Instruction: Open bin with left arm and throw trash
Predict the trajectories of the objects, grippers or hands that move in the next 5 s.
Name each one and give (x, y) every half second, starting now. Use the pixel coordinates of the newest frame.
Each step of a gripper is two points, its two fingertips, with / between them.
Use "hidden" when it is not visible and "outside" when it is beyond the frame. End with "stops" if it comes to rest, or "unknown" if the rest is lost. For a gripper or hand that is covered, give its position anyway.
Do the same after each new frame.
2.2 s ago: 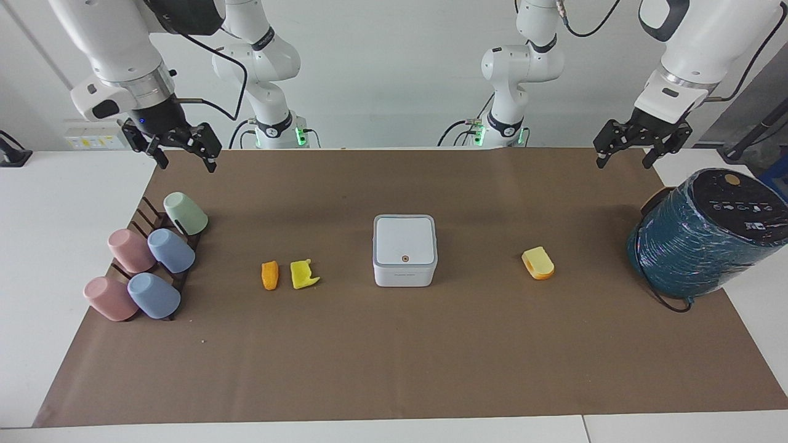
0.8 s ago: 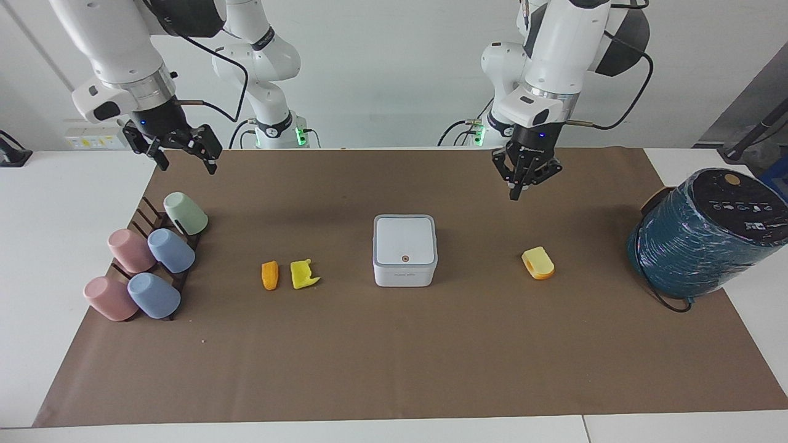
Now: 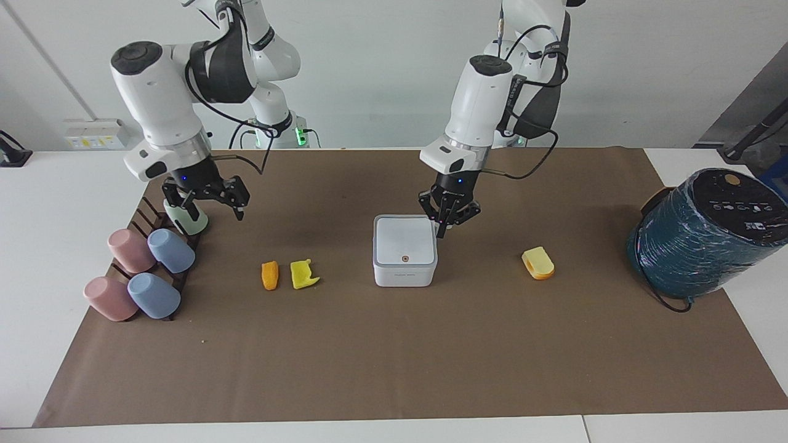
yellow-green peel scrap: (303, 274) (303, 274) (302, 275) (300, 276) (326, 264) (368, 248) (398, 241) stops
pale yellow fruit wedge: (538, 262) (538, 262) (538, 262) (538, 262) (538, 262) (538, 262) (538, 262) (538, 262) (537, 264) (529, 266) (492, 258)
robot's left gripper: (432, 242)/(433, 242) (415, 250)/(416, 250) (407, 255)/(408, 255) (418, 230)/(419, 230) (460, 191)/(460, 191) (504, 225)/(511, 225) (535, 242)/(570, 242) (536, 255)/(569, 254) (530, 267)/(556, 264) (528, 268)/(531, 267) (497, 255)/(500, 254)
robot's right gripper: (215, 236)/(256, 234) (267, 271)/(304, 265) (279, 279)/(313, 273) (290, 280)/(307, 277) (312, 274)/(313, 274) (378, 242)/(378, 242) (392, 239)/(401, 238) (381, 238)/(411, 235) (288, 259)/(328, 255) (238, 273)/(276, 267) (248, 275)/(283, 267)

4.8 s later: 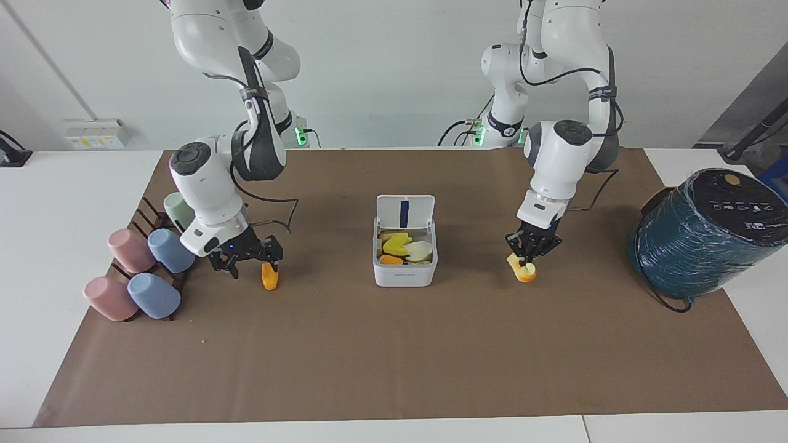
orange peel piece: (270, 276) (270, 276) (270, 273) (290, 261) (343, 245) (377, 243) (395, 241) (395, 245) (389, 255) stops
pale yellow fruit wedge: (522, 267) (460, 249) (433, 245) (409, 246) (416, 251) stops
robot's left gripper: (518, 263)/(520, 263) (455, 246)/(458, 246) (411, 231)/(427, 234) (410, 224)/(447, 228) (477, 212)/(515, 214) (552, 201)/(592, 199) (585, 183)/(627, 181) (585, 184)/(629, 182) (593, 167)/(636, 165) (601, 160)/(645, 158) (602, 160)/(645, 158)
robot's right gripper: (242, 276)/(278, 270) (253, 277)/(280, 271) (263, 279)/(276, 276) (278, 259)/(292, 258) (348, 239)/(362, 239) (389, 233)/(401, 234) (393, 239)/(405, 240) (387, 238)/(410, 240) (378, 239)/(412, 241) (299, 256)/(340, 258) (210, 217)/(255, 222)

